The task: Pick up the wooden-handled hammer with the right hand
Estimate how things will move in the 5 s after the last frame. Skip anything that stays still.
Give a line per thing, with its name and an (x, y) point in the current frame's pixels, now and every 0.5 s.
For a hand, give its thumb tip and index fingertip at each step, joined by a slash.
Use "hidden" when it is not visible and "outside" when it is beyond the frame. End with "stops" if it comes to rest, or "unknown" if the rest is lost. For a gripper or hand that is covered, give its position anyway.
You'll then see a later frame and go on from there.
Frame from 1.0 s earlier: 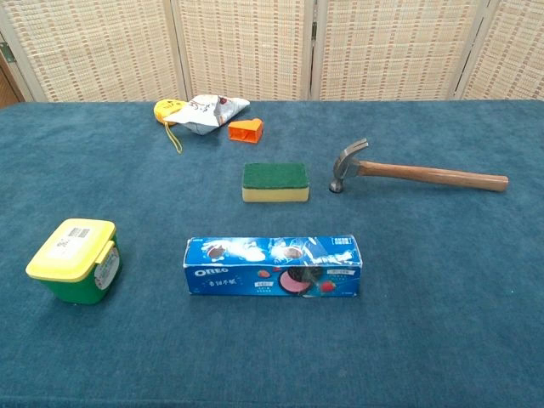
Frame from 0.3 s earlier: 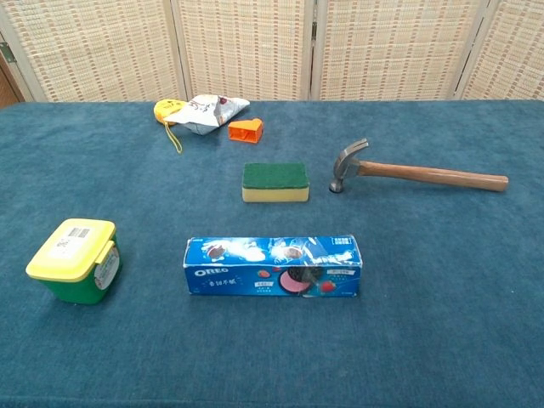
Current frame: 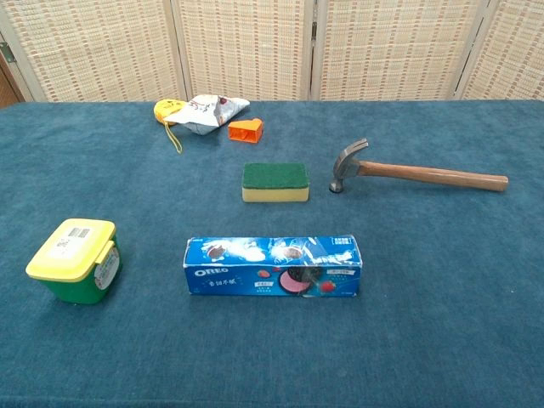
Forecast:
wooden-handled claw hammer: (408, 172) (408, 172) (408, 172) (408, 172) (408, 172) (408, 172) (408, 172) (408, 168) (414, 150) (427, 138) (435, 139)
right robot hand: outside (521, 149)/(480, 89) (441, 157)/(418, 126) (401, 173)/(384, 150) (383, 180)/(373, 164) (377, 178)/(371, 173) (377, 176)/(368, 180) (377, 173)/(371, 178) (387, 161)/(380, 166) (405, 149)/(396, 154) (412, 149)/(403, 155)

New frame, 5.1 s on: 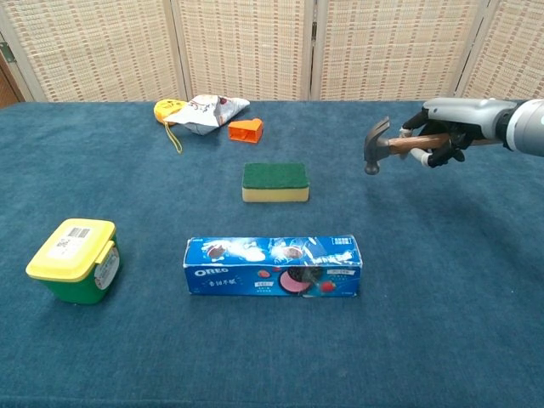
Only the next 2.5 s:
wooden-handled claw hammer: (436, 141) (413, 142) (371, 145) (374, 143) (400, 136) (417, 169)
right robot hand: (412, 150)/(403, 156) (384, 149)/(373, 156) (332, 151)/(323, 159) (330, 147)/(322, 155) (352, 139)/(343, 146) (382, 147)/(374, 115)

